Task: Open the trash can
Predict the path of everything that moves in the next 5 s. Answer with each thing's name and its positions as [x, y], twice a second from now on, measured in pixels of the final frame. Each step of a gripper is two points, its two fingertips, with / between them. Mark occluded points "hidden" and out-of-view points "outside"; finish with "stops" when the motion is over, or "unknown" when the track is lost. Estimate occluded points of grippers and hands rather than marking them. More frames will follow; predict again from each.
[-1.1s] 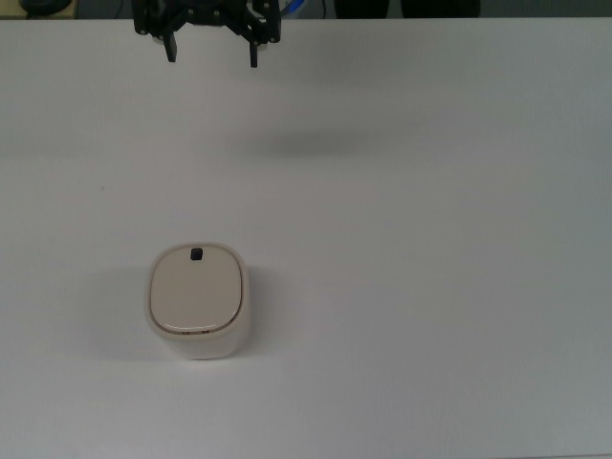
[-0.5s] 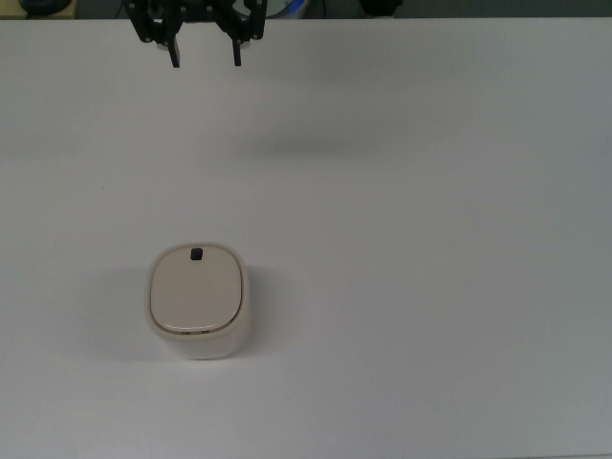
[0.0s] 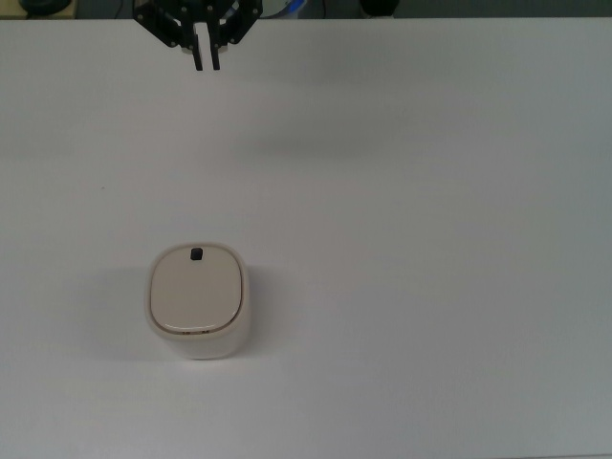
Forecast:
gripper: [200, 65]/[216, 65] [209, 70]/[210, 70] [208, 152]/[208, 152] [208, 208]/[209, 208] [180, 248]/[181, 248] [185, 257]/[186, 257] [182, 258]/[182, 258] [169, 201]/[170, 201] [214, 104]/[215, 104] [235, 66]/[256, 66] [192, 60]/[257, 62]

